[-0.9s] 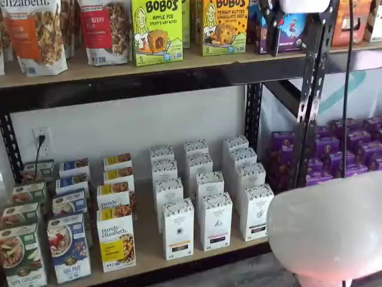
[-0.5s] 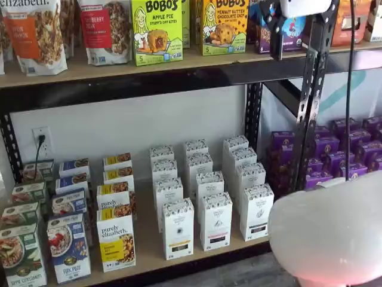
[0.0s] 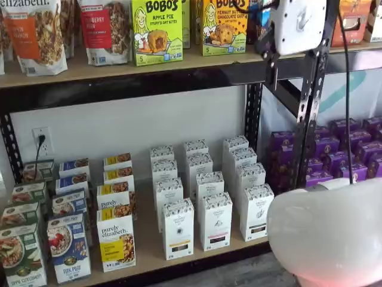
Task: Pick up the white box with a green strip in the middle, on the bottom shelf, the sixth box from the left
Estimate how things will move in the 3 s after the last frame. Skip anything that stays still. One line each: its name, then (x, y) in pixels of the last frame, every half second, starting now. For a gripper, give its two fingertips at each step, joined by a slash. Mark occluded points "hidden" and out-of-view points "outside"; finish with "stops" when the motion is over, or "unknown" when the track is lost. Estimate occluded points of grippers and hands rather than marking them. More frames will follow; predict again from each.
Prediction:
gripper: (272, 85)/(306, 77) (266, 119)/(297, 109) (257, 140)/(285, 132) (249, 162)/(276, 154) (244, 177)/(270, 170) (245, 185)/(269, 176) (250, 193)/(272, 185)

